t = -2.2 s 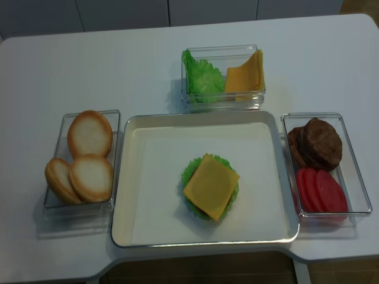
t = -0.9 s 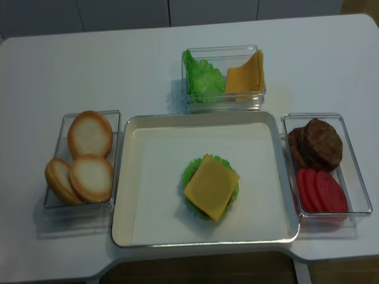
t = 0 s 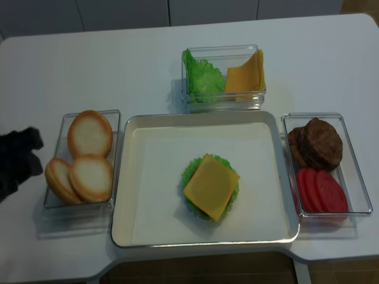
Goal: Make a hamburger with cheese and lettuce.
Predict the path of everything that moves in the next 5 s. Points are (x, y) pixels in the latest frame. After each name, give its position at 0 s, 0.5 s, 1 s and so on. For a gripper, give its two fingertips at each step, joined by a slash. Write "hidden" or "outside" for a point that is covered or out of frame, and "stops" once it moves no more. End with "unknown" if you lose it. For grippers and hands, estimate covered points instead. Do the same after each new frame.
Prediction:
sesame top bun: (64, 182) (64, 182) (64, 182) (64, 182) (64, 182) (64, 182) (66, 181) (66, 180) (60, 175) (42, 163) (49, 151)
black robot gripper: (39, 173)/(41, 146) (59, 182)/(68, 148) (63, 181)/(74, 148) (63, 175)/(74, 144) (62, 175)/(73, 145) (64, 178)/(76, 148) (61, 178)/(76, 147) (60, 178)/(76, 147) (52, 172)/(69, 142) (31, 160)/(51, 133) (38, 149)/(61, 130)

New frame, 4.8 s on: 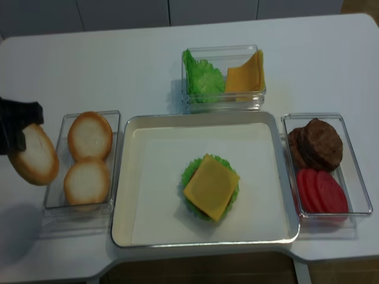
sesame top bun: (33, 153) (74, 147) (128, 150) (182, 152) (214, 153) (222, 152) (213, 153) (212, 158) (210, 162) (208, 166) (207, 168)
black robot gripper: (22, 150)/(41, 123) (63, 148)/(92, 140) (116, 149)/(144, 140) (170, 151)/(197, 141) (205, 153)/(232, 146) (217, 155)/(245, 155) (207, 154)/(238, 153) (207, 157)/(236, 158) (209, 161)/(232, 158) (210, 164)/(231, 161) (210, 166)/(230, 163)

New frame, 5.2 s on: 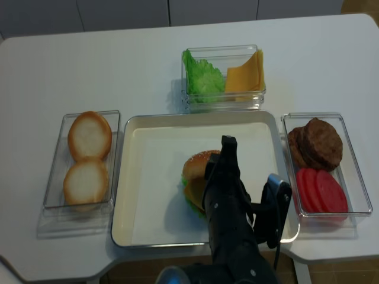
sesame top bun: (207, 169) (208, 171) (208, 175) (207, 179) (207, 182) (209, 181) (209, 178) stops
black robot gripper: (210, 167)/(230, 164) (210, 170)/(232, 168) (210, 177)/(234, 175) (208, 182)/(233, 179) (207, 185)/(233, 182) (209, 184)/(235, 181) (207, 179)/(233, 175) (207, 178)/(234, 172) (208, 176)/(235, 168) (208, 175)/(235, 166) (209, 173)/(236, 164)

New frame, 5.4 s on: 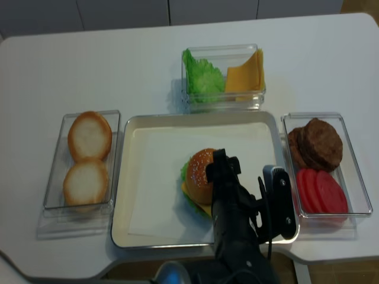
black robot gripper: (209, 172)/(236, 162) (206, 163)/(232, 150) (200, 150)/(225, 133) (193, 147)/(214, 128) (175, 135)/(191, 120) (131, 112)/(142, 97) (90, 111)/(97, 91) (11, 178)/(23, 166) outside outside outside

